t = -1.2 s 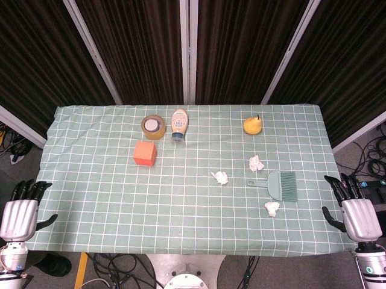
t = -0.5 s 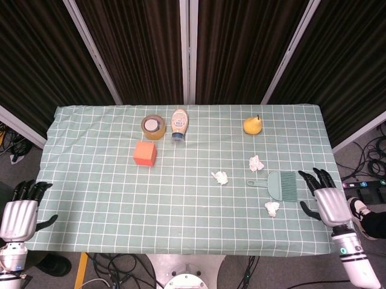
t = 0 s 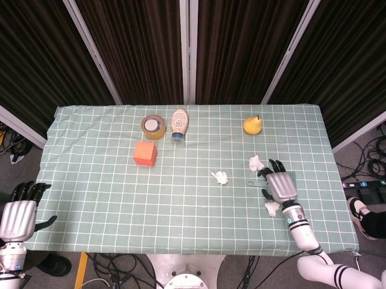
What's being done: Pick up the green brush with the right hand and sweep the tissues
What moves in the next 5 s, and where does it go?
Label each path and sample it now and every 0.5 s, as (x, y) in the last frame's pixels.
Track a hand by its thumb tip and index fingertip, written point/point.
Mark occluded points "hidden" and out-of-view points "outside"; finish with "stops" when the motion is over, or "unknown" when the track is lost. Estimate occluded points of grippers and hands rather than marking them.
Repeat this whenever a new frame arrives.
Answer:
green brush: (278, 185) (278, 185) (282, 184) (280, 171) (259, 162) (230, 166) (223, 175) (251, 187) (272, 201) (244, 189) (220, 183)
crumpled white tissue: (256, 163) (256, 163) (256, 163) (256, 163) (249, 166) (229, 173) (210, 178) stops
crumpled white tissue: (220, 178) (220, 178) (220, 178) (220, 178) (220, 178) (215, 183) (207, 191) stops
crumpled white tissue: (272, 208) (272, 208) (272, 208) (272, 208) (272, 208) (272, 208) (272, 208) (272, 209) (267, 207) (245, 200) (220, 192)
left hand: (56, 217)/(51, 185) (55, 217)/(49, 187) (54, 217)/(48, 186) (52, 216)/(45, 185) (50, 216)/(43, 184) (49, 216)/(42, 184) (51, 216)/(45, 184) (55, 215)/(50, 184) (57, 215)/(53, 184) (55, 217)/(49, 186) (54, 218)/(48, 187)
right hand: (263, 190)/(258, 175) (256, 189)/(253, 178) (261, 187)/(259, 178) (263, 174)/(262, 165) (247, 163)/(245, 155) (220, 165)/(217, 158) (214, 175)/(211, 167) (244, 186)/(242, 178) (267, 197)/(266, 188) (233, 187)/(233, 179) (208, 181)/(207, 173)

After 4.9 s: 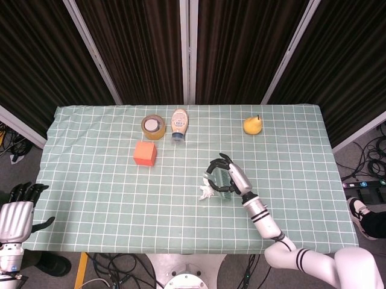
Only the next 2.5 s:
green brush: (221, 182) (213, 184) (254, 172) (278, 172) (274, 172) (274, 172)
crumpled white tissue: (222, 193) (214, 188) (214, 188) (217, 186) stops
right hand: (209, 181)/(207, 173) (204, 183)/(203, 175) (242, 175)/(241, 166) (268, 180)/(263, 169) (279, 183)/(272, 157) (309, 193)/(308, 163)

